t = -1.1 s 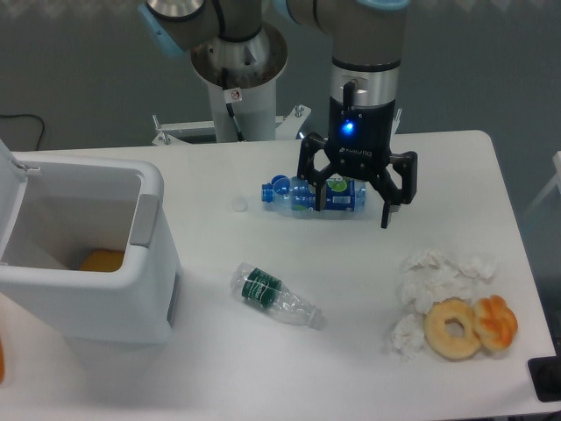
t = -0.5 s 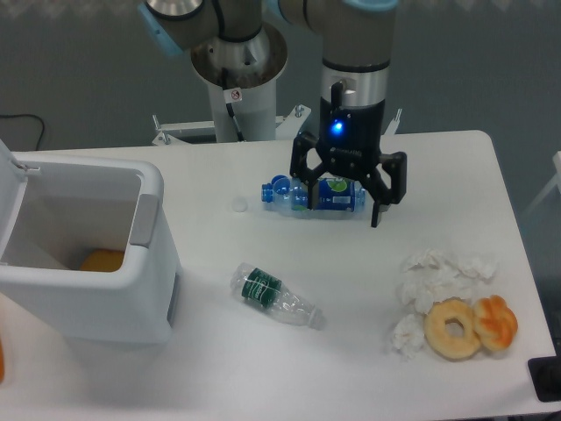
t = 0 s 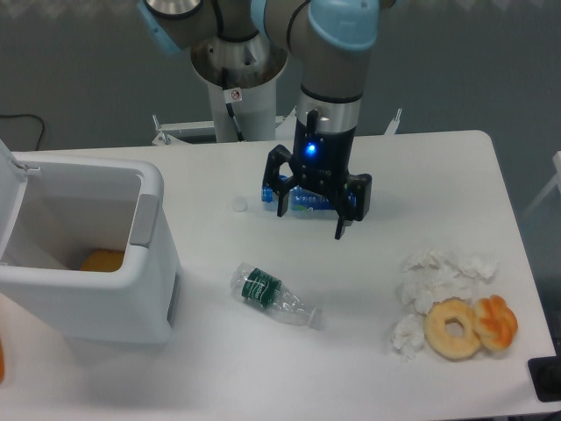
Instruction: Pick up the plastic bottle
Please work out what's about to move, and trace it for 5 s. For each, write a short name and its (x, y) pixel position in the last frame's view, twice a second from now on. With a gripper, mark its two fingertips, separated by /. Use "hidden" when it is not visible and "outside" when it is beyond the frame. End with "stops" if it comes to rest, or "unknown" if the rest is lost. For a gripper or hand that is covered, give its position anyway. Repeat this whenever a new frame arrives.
gripper: (336, 236)/(284, 215) (316, 234)/(275, 207) (312, 243)/(275, 214) (317, 253)/(270, 234) (328, 257)/(277, 252) (352, 255)/(308, 276) (353, 286)/(315, 314) (350, 297)/(318, 328) (342, 299)/(311, 329) (332, 306)/(301, 335) (324, 312)/(300, 333)

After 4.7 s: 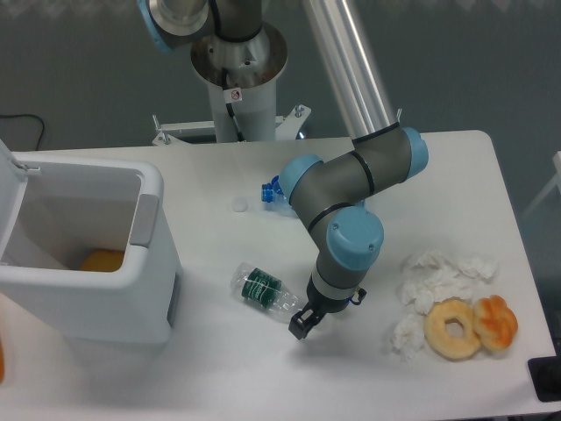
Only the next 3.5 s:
clear plastic bottle with green label: (274, 296) (273, 296) (273, 295) (273, 295) (281, 300) (274, 291) (280, 279) (281, 268)
gripper: (330, 309)/(301, 335) (321, 313)/(298, 333) (315, 319)/(301, 331) (313, 322)/(304, 329) (324, 332)/(313, 340) (326, 332)/(312, 338) (303, 316)/(285, 316) (284, 308)/(267, 304)

